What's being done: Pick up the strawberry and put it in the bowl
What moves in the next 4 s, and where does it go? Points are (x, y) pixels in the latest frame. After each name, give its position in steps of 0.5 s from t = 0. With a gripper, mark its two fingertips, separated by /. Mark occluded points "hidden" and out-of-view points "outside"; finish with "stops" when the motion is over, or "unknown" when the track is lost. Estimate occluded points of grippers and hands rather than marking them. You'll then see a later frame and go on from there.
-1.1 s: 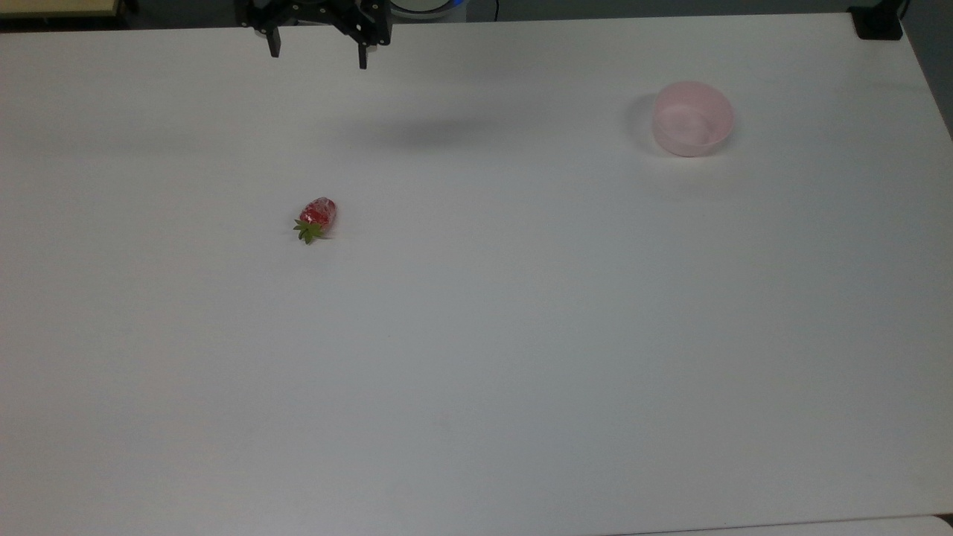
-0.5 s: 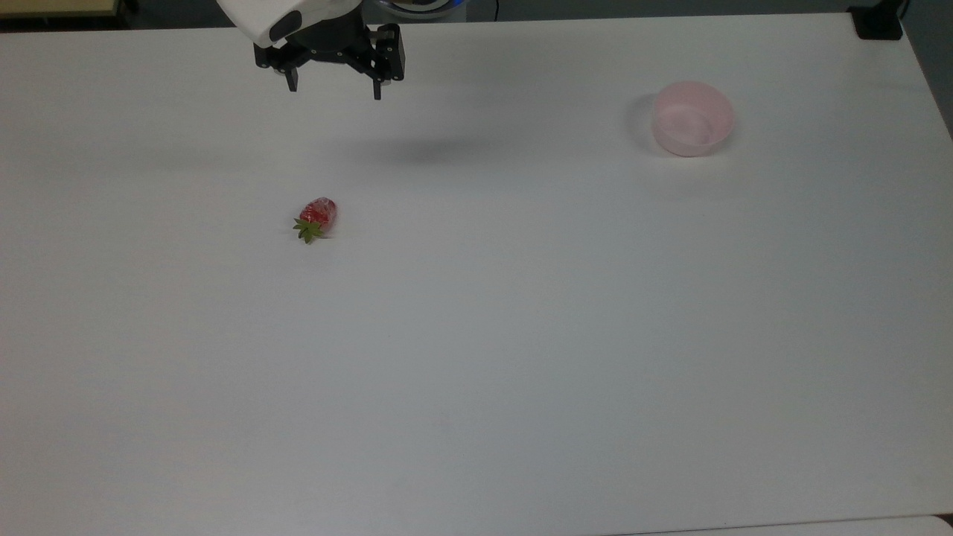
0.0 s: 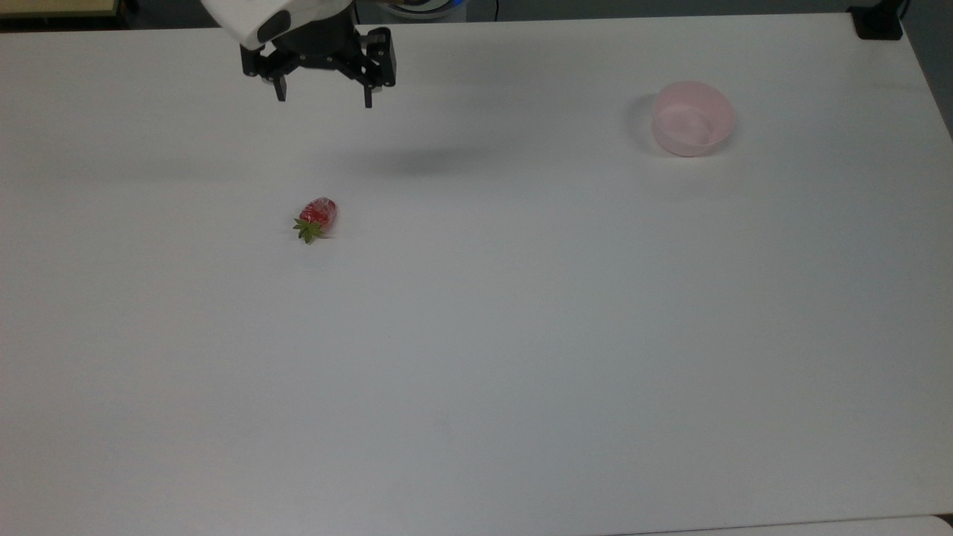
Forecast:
red strawberry: (316, 219) (316, 219) (316, 219) (316, 218) (317, 216) (311, 185) (412, 120) (595, 78) (684, 100)
gripper: (288, 95)/(364, 101) (259, 184)/(330, 191) (275, 218)/(339, 223) (305, 227)/(350, 229) (307, 229)/(333, 230) (300, 209)/(324, 208) (382, 127)/(411, 122) (596, 96)/(621, 87) (680, 125)/(703, 118)

